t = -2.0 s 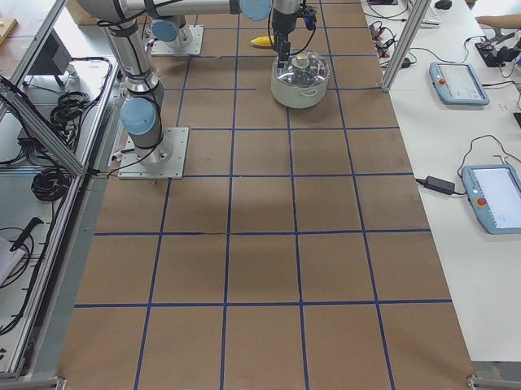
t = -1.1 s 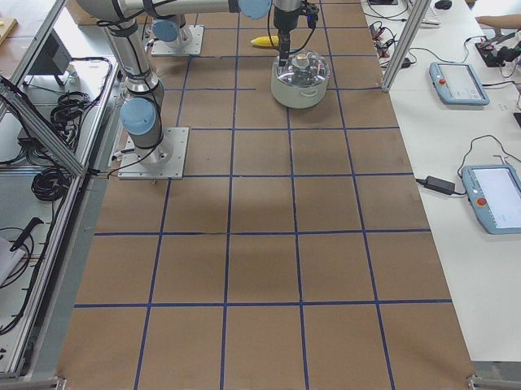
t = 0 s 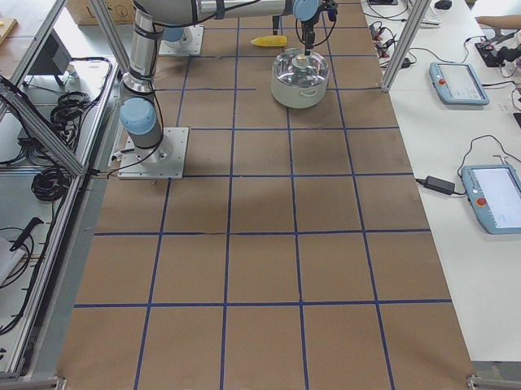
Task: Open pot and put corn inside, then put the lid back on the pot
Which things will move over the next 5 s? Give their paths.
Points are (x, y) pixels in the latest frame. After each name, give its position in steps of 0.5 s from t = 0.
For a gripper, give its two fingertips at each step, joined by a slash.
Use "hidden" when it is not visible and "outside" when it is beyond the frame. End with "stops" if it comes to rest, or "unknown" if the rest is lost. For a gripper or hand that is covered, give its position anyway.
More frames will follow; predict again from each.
glass pot lid: (300, 68) (300, 68) (300, 68) (300, 68) (301, 68) (304, 67) (309, 67) (310, 76) (305, 97) (303, 106) (302, 107)
yellow corn cob: (269, 41) (269, 41) (269, 41) (269, 41) (269, 41) (271, 33) (274, 19) (280, 20) (289, 37) (293, 49) (294, 56)
right gripper: (308, 55)/(308, 49) (305, 62)/(305, 55) (304, 64)/(304, 57) (303, 65)/(303, 58) (303, 63)/(303, 58) (306, 62)/(306, 57) (311, 62)/(311, 57) (312, 72)/(312, 67) (308, 93)/(308, 88) (306, 103)/(306, 97) (305, 103)/(305, 98)
left gripper: (275, 35)/(275, 29) (277, 42)/(277, 36) (277, 43)/(277, 37) (277, 44)/(277, 38) (277, 43)/(277, 39) (279, 35)/(279, 30) (282, 22)/(282, 17) (288, 23)/(288, 18) (297, 40)/(297, 35) (301, 51)/(301, 46) (301, 59)/(301, 54)

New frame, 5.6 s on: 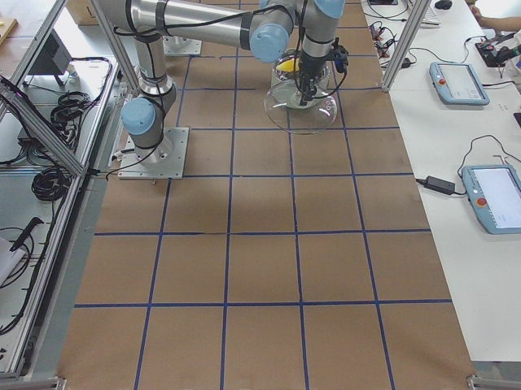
glass pot lid: (300, 107) (302, 104) (304, 101) (306, 97) (308, 69) (307, 66) (307, 63) (306, 63) stops
yellow corn cob: (295, 65) (297, 70) (299, 75) (300, 80) stops
right gripper: (304, 104)/(304, 98) (305, 100)/(305, 95) (306, 97)/(306, 91) (308, 93)/(308, 87) (309, 64)/(309, 59) (309, 61)/(309, 56) (310, 57)/(310, 53) (309, 58)/(309, 54) stops
left gripper: (302, 67)/(302, 63) (302, 57)/(302, 52) (301, 47)/(301, 41) (301, 37)/(301, 31) outside outside outside outside outside outside outside

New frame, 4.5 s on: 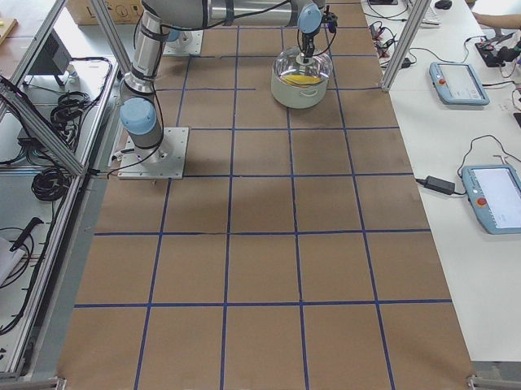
right gripper: (307, 59)/(307, 55) (306, 60)/(306, 56) (305, 61)/(305, 56) (304, 62)/(304, 57) (303, 63)/(303, 57) (306, 63)/(306, 56) (316, 59)/(316, 52) (309, 62)/(309, 55) (297, 66)/(297, 59) stops

